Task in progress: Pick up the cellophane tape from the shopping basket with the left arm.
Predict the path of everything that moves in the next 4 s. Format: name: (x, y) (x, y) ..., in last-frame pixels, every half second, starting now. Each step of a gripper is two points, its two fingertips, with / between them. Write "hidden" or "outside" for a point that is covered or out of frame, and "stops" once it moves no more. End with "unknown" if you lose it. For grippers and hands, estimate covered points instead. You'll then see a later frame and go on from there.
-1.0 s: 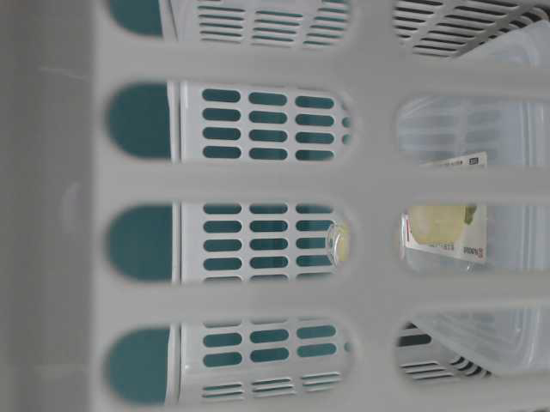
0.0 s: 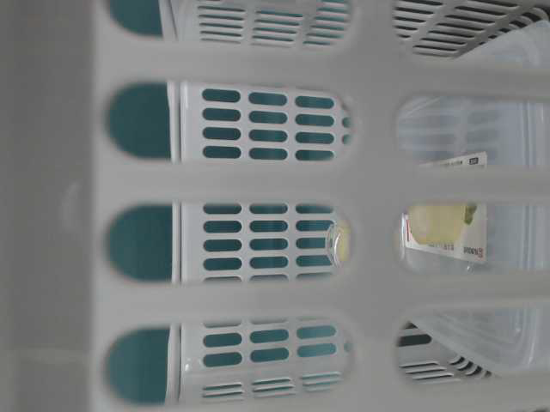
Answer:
yellow cellophane tape roll: (437, 221) (437, 221) (437, 221) (437, 221) (439, 221) (320, 224) (120, 229) (107, 225) (105, 217)
black robot gripper: outside (239, 259)/(233, 251) (360, 224)/(354, 213) (447, 219)/(439, 209) (468, 212)/(454, 207) (345, 211)/(341, 209) (133, 216)/(135, 216) (120, 212)/(123, 212) (116, 204)/(120, 204)

